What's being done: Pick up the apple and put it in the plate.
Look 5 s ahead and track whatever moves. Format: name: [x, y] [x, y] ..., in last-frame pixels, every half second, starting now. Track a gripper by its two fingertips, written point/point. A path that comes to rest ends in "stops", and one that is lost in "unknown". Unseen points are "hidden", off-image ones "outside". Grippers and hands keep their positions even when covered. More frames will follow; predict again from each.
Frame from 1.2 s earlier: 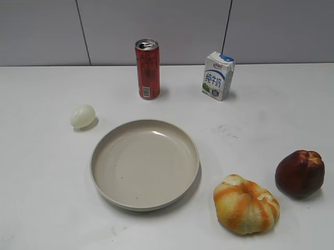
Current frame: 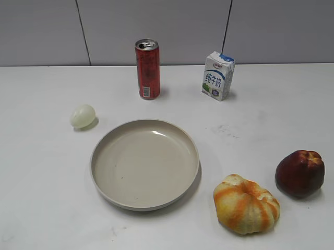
dark red apple: [300, 174] [300, 174] [300, 174] [266, 150] [222, 117] [179, 120] [152, 148] stops
robot's right gripper: outside outside [298, 138]/[333, 142] [293, 158]/[326, 161] [272, 122]/[303, 120] [149, 108]/[176, 99] [136, 146]/[164, 134] [135, 105]/[166, 96] [248, 21]/[279, 20] [320, 42]/outside outside

